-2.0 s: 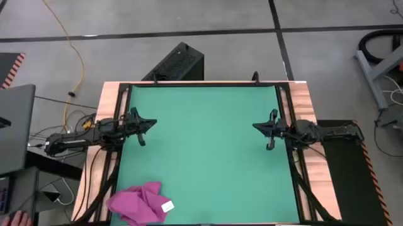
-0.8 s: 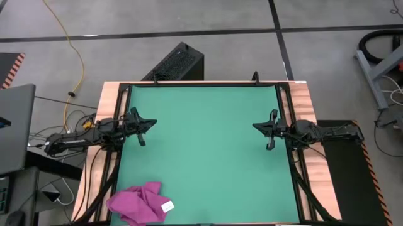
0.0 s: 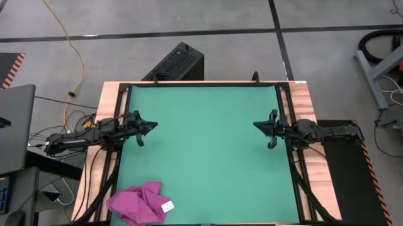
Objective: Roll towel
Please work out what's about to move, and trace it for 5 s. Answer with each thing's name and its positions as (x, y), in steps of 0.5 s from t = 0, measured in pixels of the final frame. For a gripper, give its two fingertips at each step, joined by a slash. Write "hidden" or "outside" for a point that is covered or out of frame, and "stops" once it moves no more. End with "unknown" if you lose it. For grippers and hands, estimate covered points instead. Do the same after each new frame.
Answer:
magenta towel: (140, 204) (140, 204) (140, 204) (140, 204) (140, 204) (140, 204) (139, 204) (145, 197) (155, 186) (171, 170) (192, 150)
robot's left gripper: (158, 124)/(158, 124) (149, 128)/(149, 129) (149, 129)/(149, 129) (151, 121)/(151, 122) (150, 119)/(150, 119) (150, 120)/(150, 121) (150, 120)/(150, 121) (150, 119)/(150, 120) (149, 121)/(149, 122) (153, 128)/(153, 129) (172, 142)/(171, 147)
robot's right gripper: (253, 123)/(253, 123) (258, 125)/(258, 124) (227, 142)/(227, 139) (183, 186)/(181, 180) (161, 216)/(158, 204) outside/(154, 218) (158, 221)/(158, 210) (158, 212)/(158, 211) (162, 175)/(162, 175) (187, 118)/(187, 118) (197, 109)/(197, 109)

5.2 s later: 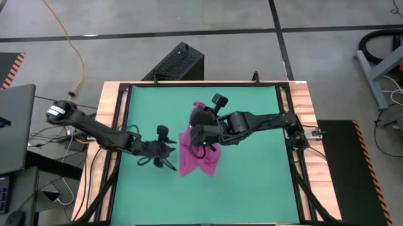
magenta towel: (200, 142) (200, 139) (199, 137) (198, 137) (198, 136) (198, 136) (198, 136) (198, 136) (198, 136) (196, 134) (191, 129)
robot's left gripper: (177, 142)/(177, 147) (185, 142)/(185, 147) (185, 139)/(186, 143) (185, 133)/(185, 136) (183, 133)/(183, 133) (181, 145)/(181, 146) (182, 139)/(182, 146) (184, 130)/(185, 137) (183, 126)/(184, 129) (180, 132)/(180, 132) (158, 119)/(158, 119)
robot's right gripper: (198, 105)/(198, 105) (200, 97)/(200, 97) (199, 98)/(199, 98) (192, 101)/(192, 101) (197, 99)/(197, 99) (199, 97)/(199, 97) (198, 99)/(198, 99) (198, 99)/(198, 99) (197, 102)/(198, 102) (204, 98)/(204, 98) (215, 97)/(215, 97)

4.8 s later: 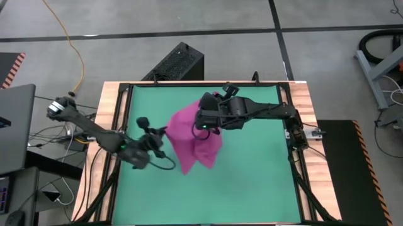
magenta towel: (195, 132) (185, 124) (184, 136) (186, 133) (185, 131) (190, 131) (193, 131) stops
robot's left gripper: (168, 127)/(168, 127) (149, 116)/(149, 116) (143, 126)/(143, 126) (143, 113)/(143, 113) (144, 110)/(144, 110) (153, 112)/(157, 118) (156, 105)/(162, 112) (175, 123)/(175, 132) (184, 125)/(183, 132) (184, 122)/(183, 127) (181, 124)/(181, 125)
robot's right gripper: (213, 96)/(213, 96) (220, 103)/(220, 103) (226, 112)/(226, 112) (224, 96)/(224, 96) (214, 99)/(214, 99) (214, 98)/(214, 98) (217, 91)/(217, 91) (217, 91)/(217, 91) (217, 91)/(217, 91) (216, 92)/(216, 92) (215, 95)/(215, 95)

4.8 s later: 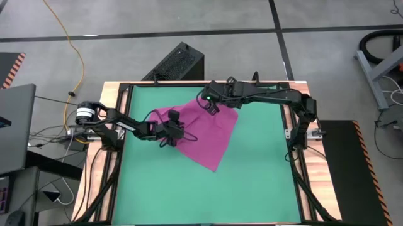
magenta towel: (195, 131) (195, 131) (195, 130) (196, 128) (200, 127) (197, 146) (194, 152) (193, 151) (194, 150) (194, 148) (192, 145)
robot's left gripper: (181, 123)/(181, 126) (180, 120)/(180, 120) (176, 112)/(176, 112) (176, 122)/(176, 122) (173, 133)/(173, 133) (173, 158)/(173, 158) (172, 163)/(172, 163) (168, 160)/(168, 160) (168, 159)/(168, 159) (168, 160)/(168, 160) (165, 156)/(165, 156)
robot's right gripper: (215, 94)/(215, 94) (215, 96)/(215, 96) (218, 95)/(218, 95) (218, 85)/(219, 85) (215, 81)/(219, 77) (201, 132)/(202, 127) (178, 163)/(178, 157) (177, 162)/(178, 154) (177, 153)/(178, 150) (171, 136)/(171, 136) (167, 110)/(167, 110)

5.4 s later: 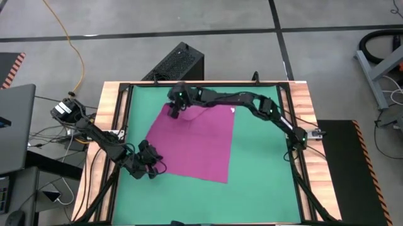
robot's left gripper: (164, 158)/(164, 158) (164, 158)/(164, 158) (163, 160)/(163, 160) (163, 160)/(163, 160) (163, 160)/(163, 160) (163, 159)/(163, 159) (164, 161)/(164, 161) (163, 166)/(163, 166) (162, 167)/(162, 167) (163, 162)/(163, 162) (155, 153)/(155, 153)
robot's right gripper: (166, 104)/(169, 99) (168, 97)/(170, 90) (171, 128)/(171, 120) (169, 128)/(170, 121) (171, 128)/(172, 123) (169, 117)/(169, 117) (172, 100)/(173, 98) (166, 87)/(172, 83) (187, 122)/(189, 117) (205, 159)/(205, 158) (219, 171)/(219, 170)

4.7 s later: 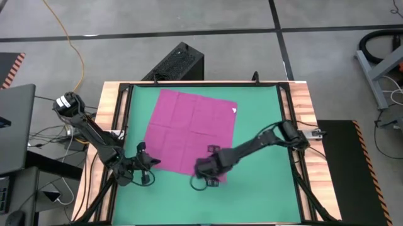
magenta towel: (189, 136) (196, 142) (201, 147) stops
robot's left gripper: (162, 162)/(162, 162) (156, 161)/(156, 161) (165, 176)/(165, 176) (156, 184)/(155, 187) (156, 186)/(153, 193) (159, 183)/(157, 190) (157, 183)/(156, 185) (157, 184)/(157, 184) (157, 180)/(157, 180) (156, 184)/(155, 187) (156, 179)/(155, 186)
robot's right gripper: (207, 166)/(207, 166) (227, 175)/(228, 174) (230, 178)/(231, 177) (234, 191)/(238, 180) (241, 192)/(244, 181) (244, 193)/(248, 183) (245, 187)/(247, 183) (245, 186)/(245, 186) stops

